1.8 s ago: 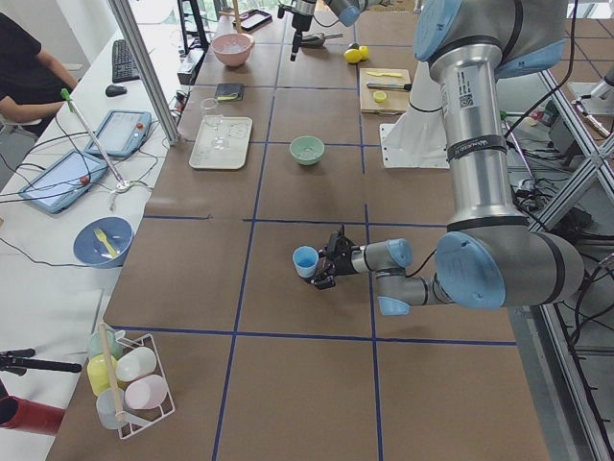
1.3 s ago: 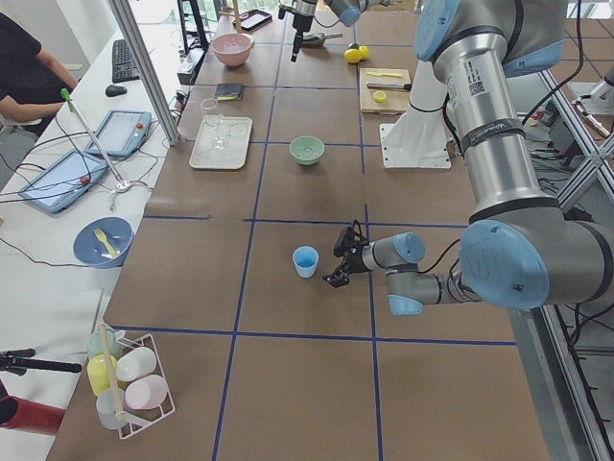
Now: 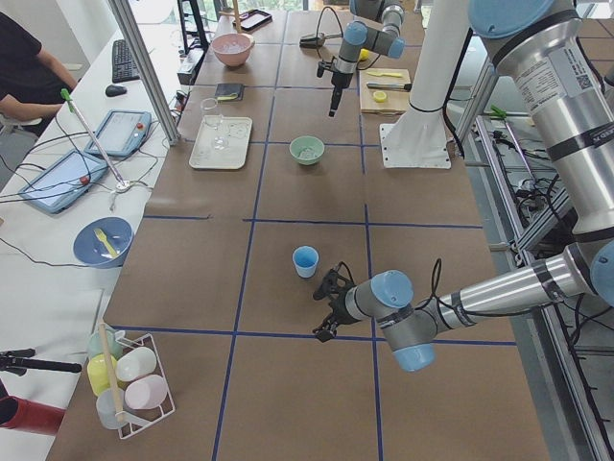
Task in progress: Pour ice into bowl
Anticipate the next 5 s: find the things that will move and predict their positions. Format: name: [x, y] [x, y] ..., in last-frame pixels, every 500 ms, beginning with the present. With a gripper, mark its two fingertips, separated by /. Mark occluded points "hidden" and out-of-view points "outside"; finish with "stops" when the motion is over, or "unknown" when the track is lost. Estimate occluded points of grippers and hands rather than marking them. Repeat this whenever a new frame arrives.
green bowl: [307, 150] [307, 150] [307, 150] [307, 150] [307, 151] [307, 151] [306, 149] [301, 131] [299, 113] [299, 95] [300, 77]
left gripper: [321, 340]/[314, 332] [307, 340]/[300, 333] [294, 340]/[287, 333] [294, 340]/[287, 333] [294, 339]/[286, 332] [293, 339]/[286, 332] [293, 339]/[286, 331] [291, 336]/[285, 328] [290, 333]/[283, 325] [288, 330]/[281, 322] [286, 327]/[278, 319]
right gripper: [331, 117]/[331, 113] [319, 128]/[320, 125] [308, 139]/[309, 136] [305, 144]/[306, 140] [306, 143]/[307, 140] [307, 143]/[307, 140] [308, 141]/[308, 139] [303, 123]/[304, 121] [301, 105]/[301, 103] [301, 88]/[302, 86] [302, 70]/[302, 68]

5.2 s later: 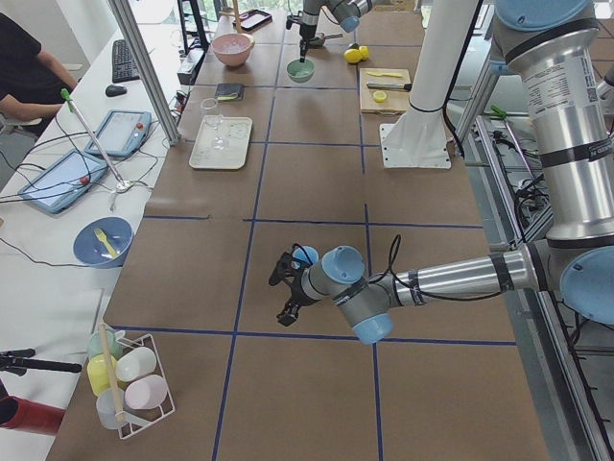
left gripper: [285, 326]/[277, 318] [284, 324]/[277, 317] [284, 323]/[276, 315] [283, 322]/[275, 314] [283, 322]/[275, 314] [276, 322]/[270, 316] [269, 327]/[263, 321] [260, 335]/[255, 328] [252, 342]/[248, 335] [252, 345]/[248, 339] [253, 347]/[249, 340]
right gripper: [302, 63]/[302, 61] [304, 62]/[304, 60] [306, 61]/[306, 59] [307, 60]/[307, 58] [306, 61]/[306, 58] [302, 47]/[302, 44] outside outside outside outside [298, 15]/[298, 12]

